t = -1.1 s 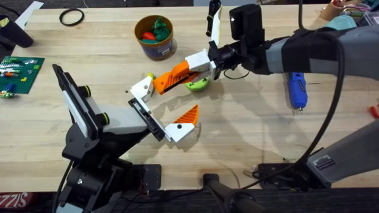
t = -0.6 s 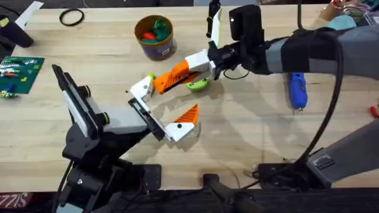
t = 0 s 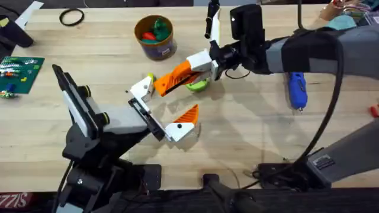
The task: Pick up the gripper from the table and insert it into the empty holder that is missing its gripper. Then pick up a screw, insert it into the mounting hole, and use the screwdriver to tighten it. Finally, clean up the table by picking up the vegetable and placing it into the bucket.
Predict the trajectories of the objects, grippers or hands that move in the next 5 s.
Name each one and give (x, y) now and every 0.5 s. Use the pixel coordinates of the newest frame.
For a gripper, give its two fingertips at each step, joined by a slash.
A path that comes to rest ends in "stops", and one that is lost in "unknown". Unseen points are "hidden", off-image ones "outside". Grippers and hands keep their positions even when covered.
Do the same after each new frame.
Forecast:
orange gripper finger: (169, 83) (166, 80) (165, 83) (163, 82) (161, 84) (160, 86) (158, 87) (157, 87) (157, 87) (157, 87) (162, 89)
left gripper: (152, 79)/(198, 104) (151, 78)/(198, 104) (150, 78)/(197, 102) (150, 77)/(196, 101) (154, 78)/(196, 101) (174, 81)/(198, 105) (175, 82)/(198, 107) (174, 82)/(198, 106) (173, 81)/(197, 105) (173, 81)/(197, 105) (178, 84)/(201, 112)
right gripper: (168, 79)/(174, 86) (165, 75)/(171, 82) (164, 79)/(170, 85) (161, 78)/(168, 84) (159, 80)/(165, 86) (157, 82)/(163, 89) (154, 83)/(161, 91) (152, 81)/(161, 93) (151, 79)/(162, 95) (152, 77)/(163, 96) (160, 74)/(169, 92)

